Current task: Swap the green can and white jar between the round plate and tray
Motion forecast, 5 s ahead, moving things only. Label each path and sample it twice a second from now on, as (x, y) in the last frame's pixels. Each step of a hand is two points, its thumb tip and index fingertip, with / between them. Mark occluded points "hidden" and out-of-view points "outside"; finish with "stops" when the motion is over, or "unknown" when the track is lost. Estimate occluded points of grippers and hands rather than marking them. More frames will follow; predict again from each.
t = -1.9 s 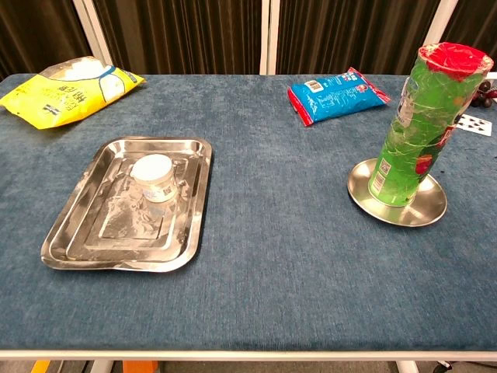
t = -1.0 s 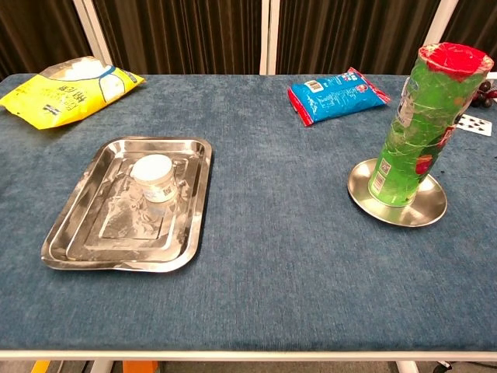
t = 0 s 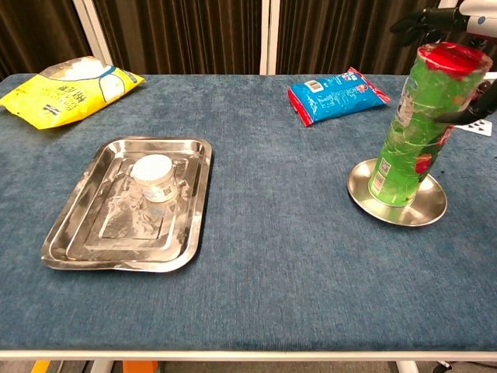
green Pringles can: (426, 126) (415, 101) (318, 73) (256, 91) (256, 99) stops
small white jar: (155, 178) (155, 178) (155, 178) (155, 178) (155, 178) (155, 178) (155, 178) (155, 178) (155, 178) (154, 183) (201, 180)
left robot hand: outside outside outside outside outside outside (58, 185)/(92, 102) (137, 201)/(175, 136) (143, 204)/(171, 154) (155, 199)/(174, 166) (200, 201)/(224, 162)
right robot hand: (435, 118)/(391, 30) (423, 84)/(393, 35) (325, 50)/(303, 6) (254, 75)/(224, 33) (264, 97)/(215, 12) outside outside outside outside outside outside

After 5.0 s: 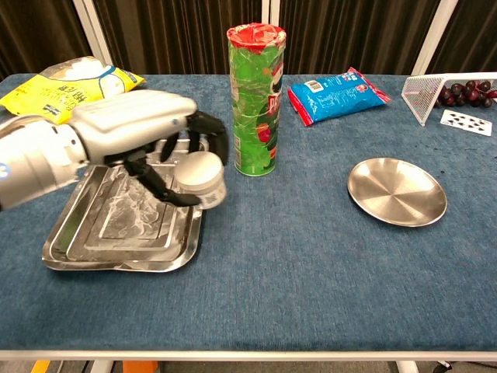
green Pringles can: (256, 99) (256, 99) (256, 99) (256, 99) (256, 99) (256, 99) (256, 99) (256, 99) (257, 95) (215, 87) (147, 95)
small white jar: (201, 180) (282, 204) (293, 214) stops
left robot hand: (200, 201)/(224, 162) (280, 227)/(308, 190) (285, 233)/(321, 196) (231, 208)/(270, 161) (117, 129)/(151, 68) (167, 85)/(202, 20) (235, 76)/(281, 6) (252, 94)/(304, 32) (252, 90)/(290, 48) (212, 78)/(244, 41) (141, 88)/(172, 49)

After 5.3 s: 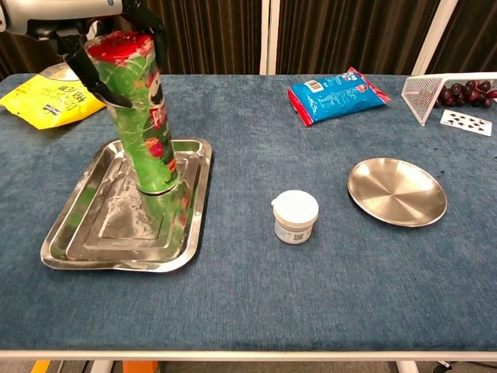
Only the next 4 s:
small white jar: (295, 216) (295, 216) (295, 216) (295, 216) (295, 216) (297, 211) (337, 187) (400, 171) (412, 186)
left robot hand: (131, 105)/(162, 66) (112, 85)/(153, 30) outside outside outside outside outside outside outside
right robot hand: outside outside outside (389, 204)/(324, 105) (317, 233)/(262, 159) (301, 232)/(264, 187) (338, 206)/(313, 173) (401, 188)/(371, 138) (416, 203)/(374, 127)

